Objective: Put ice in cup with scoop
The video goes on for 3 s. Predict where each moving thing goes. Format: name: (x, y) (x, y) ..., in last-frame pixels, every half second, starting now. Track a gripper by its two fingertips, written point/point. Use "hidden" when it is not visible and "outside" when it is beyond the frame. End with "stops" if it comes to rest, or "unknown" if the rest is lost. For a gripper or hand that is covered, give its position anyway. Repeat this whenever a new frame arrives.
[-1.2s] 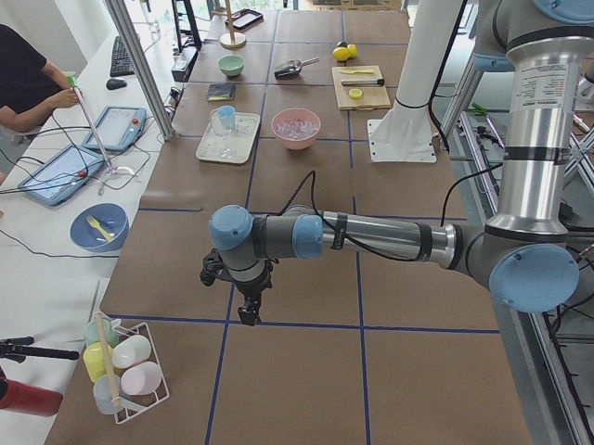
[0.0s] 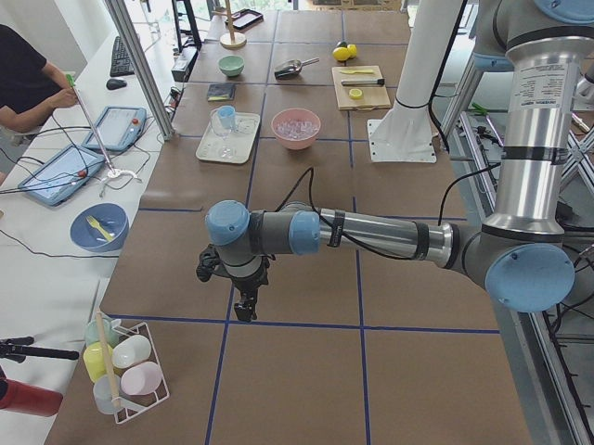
robot's left gripper: (253, 317)/(264, 285) (249, 313)/(261, 282) (243, 306)/(254, 274) (244, 311)/(253, 278) (243, 313)/(250, 280) stops

